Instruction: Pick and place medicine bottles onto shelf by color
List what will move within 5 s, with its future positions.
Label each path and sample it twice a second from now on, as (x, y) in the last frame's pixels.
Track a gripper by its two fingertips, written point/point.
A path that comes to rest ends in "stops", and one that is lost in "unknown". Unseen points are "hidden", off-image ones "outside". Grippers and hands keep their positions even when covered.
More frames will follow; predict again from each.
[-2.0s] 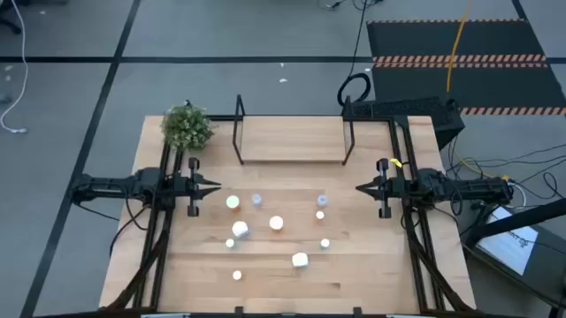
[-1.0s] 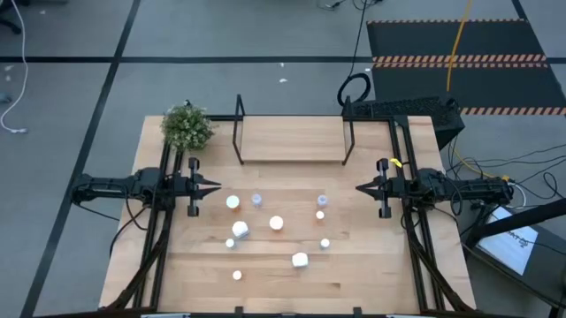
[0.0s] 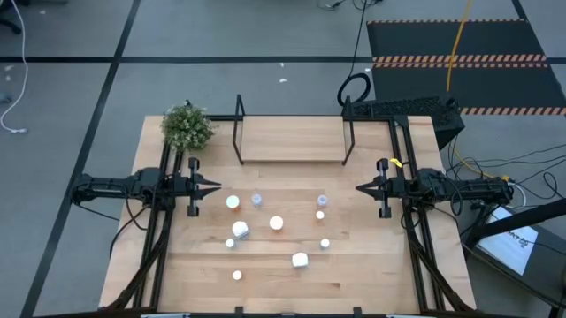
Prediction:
robot's right gripper: (354, 191)/(354, 191) (354, 191)/(354, 191) (354, 190)/(354, 190) (354, 191)/(354, 191) (354, 191)/(354, 191) (354, 191)/(354, 191) (354, 190)/(354, 190) (354, 190)/(354, 190) (366, 177)/(366, 177) (359, 167)/(359, 167) (355, 168)/(355, 168)

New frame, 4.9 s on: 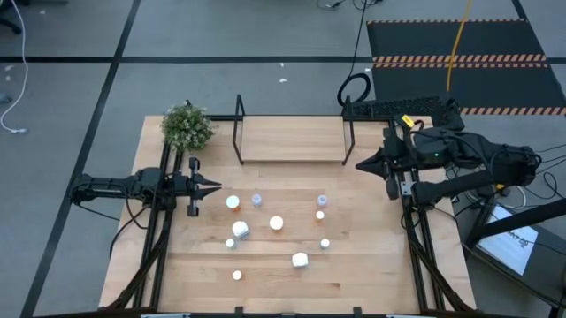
robot's left gripper: (222, 186)/(222, 188) (218, 181)/(218, 184) (217, 170)/(217, 173) (231, 170)/(230, 173) (249, 193)/(248, 196) (264, 195)/(264, 198) (266, 197)/(266, 200) (265, 189)/(265, 192) (265, 192)/(265, 195) (256, 201)/(258, 209) (258, 197)/(262, 209)
robot's right gripper: (356, 167)/(356, 167) (355, 169)/(355, 169) (346, 175)/(346, 175) (342, 181)/(342, 181) (340, 183)/(340, 183) (340, 184)/(340, 184) (339, 183)/(339, 183) (339, 183)/(339, 183) (339, 183)/(339, 183) (335, 185)/(335, 185) (335, 185)/(335, 185)

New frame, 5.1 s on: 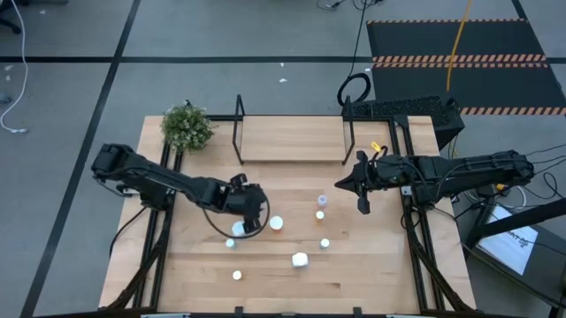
robot's left gripper: (259, 197)/(262, 208) (258, 193)/(263, 204) (257, 192)/(261, 203) (258, 194)/(261, 205) (262, 199)/(267, 212) (267, 203)/(272, 216) (268, 205)/(273, 218) (269, 202)/(273, 216) stops

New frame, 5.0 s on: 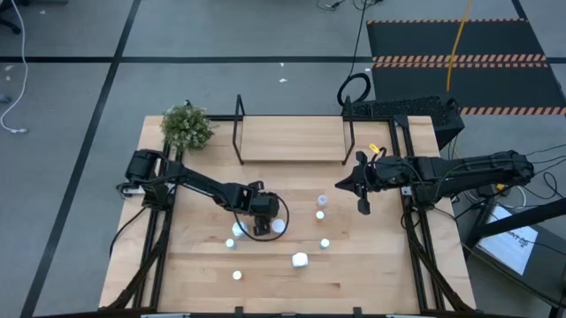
small blue-capped medicine bottle: hidden hidden hidden (270, 205) (270, 205) hidden hidden hidden (286, 186) (296, 188) (310, 193)
robot's left gripper: (268, 204)/(270, 214) (271, 201)/(272, 212) (274, 190)/(274, 196) (268, 195)/(269, 203) (268, 197)/(270, 210) (269, 199)/(271, 212) (270, 201)/(270, 209) (274, 194)/(274, 202) (289, 183)/(289, 193) (303, 180)/(302, 193) (314, 187)/(314, 201)
robot's right gripper: (335, 186)/(335, 186) (335, 186)/(335, 186) (335, 186)/(335, 186) (335, 186)/(335, 186) (335, 185)/(335, 185) (335, 186)/(335, 186) (335, 186)/(335, 186) (331, 185)/(331, 185) (319, 182)/(319, 182) (306, 195)/(305, 191) (308, 206)/(307, 191)

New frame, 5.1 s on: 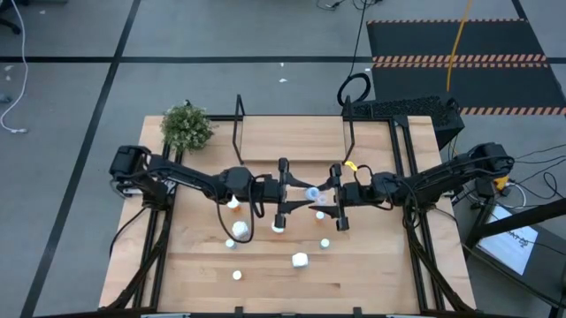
small blue-capped medicine bottle: (312, 193) (315, 195) (314, 196) (312, 195) (311, 188) (311, 179) (310, 172) (310, 173) (310, 176) (309, 192) (307, 201)
robot's left gripper: (315, 188)/(315, 201) (318, 191)/(318, 204) (318, 191)/(318, 204) (305, 178)/(305, 199) (300, 174)/(303, 194) (301, 172)/(305, 192) (306, 163)/(313, 181) (309, 164)/(316, 180) (313, 172)/(315, 181) (313, 189)/(311, 200) (312, 197)/(308, 209)
robot's right gripper: (308, 206)/(307, 191) (309, 204)/(307, 192) (308, 205)/(307, 193) (307, 203)/(306, 192) (307, 189)/(309, 180) (307, 180)/(310, 171) (307, 179)/(310, 170) (307, 179)/(310, 170) (307, 184)/(309, 173) (312, 209)/(308, 192) (310, 217)/(304, 199)

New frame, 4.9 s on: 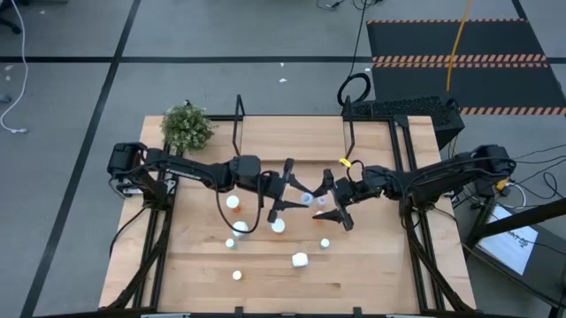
small blue-capped medicine bottle: (307, 200) (306, 206) (307, 210) (307, 209) (306, 197) (315, 178) (323, 162) (319, 167) (316, 171) stops
robot's left gripper: (312, 195)/(308, 208) (311, 203)/(306, 214) (313, 207)/(307, 218) (315, 201)/(311, 216) (314, 180)/(314, 207) (310, 167)/(314, 193) (308, 161)/(314, 181) (308, 158)/(316, 181) (315, 162)/(321, 180) (318, 165)/(321, 178) (318, 167)/(321, 177)
robot's right gripper: (311, 216)/(305, 199) (306, 216)/(300, 200) (307, 217)/(302, 204) (307, 216)/(303, 205) (306, 202)/(304, 192) (310, 181)/(314, 171) (318, 169)/(324, 160) (312, 177)/(317, 167) stops

